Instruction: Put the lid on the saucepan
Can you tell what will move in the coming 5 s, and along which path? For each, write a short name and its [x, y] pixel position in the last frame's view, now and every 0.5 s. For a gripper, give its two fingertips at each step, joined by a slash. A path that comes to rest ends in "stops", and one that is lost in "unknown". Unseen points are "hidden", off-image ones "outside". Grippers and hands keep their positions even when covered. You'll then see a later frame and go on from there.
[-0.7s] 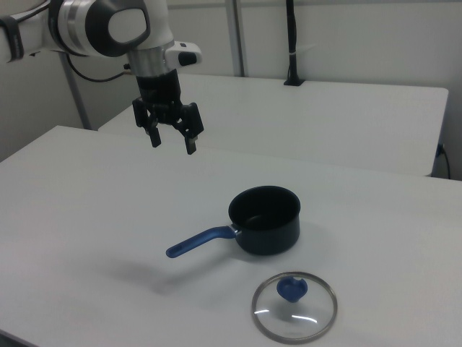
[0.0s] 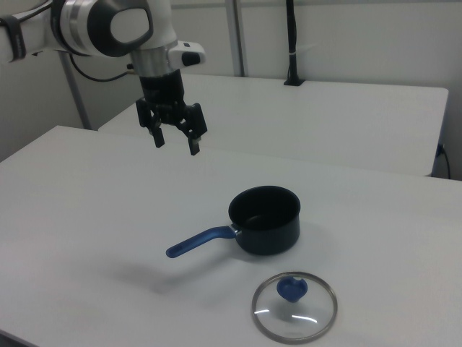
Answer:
glass lid with blue knob: [295, 307] [295, 307] [295, 307] [295, 307] [295, 307] [286, 292] [276, 254] [266, 215] [262, 208] stops
gripper: [196, 153]/[164, 147] [265, 206]/[232, 193] [312, 288]/[275, 272] [317, 295]/[281, 280] [311, 297]/[284, 286] [304, 290]/[280, 280] [313, 250]/[287, 244] [284, 202]/[262, 201] [275, 192]/[254, 193] [277, 198]/[257, 198] [281, 195]/[261, 195]

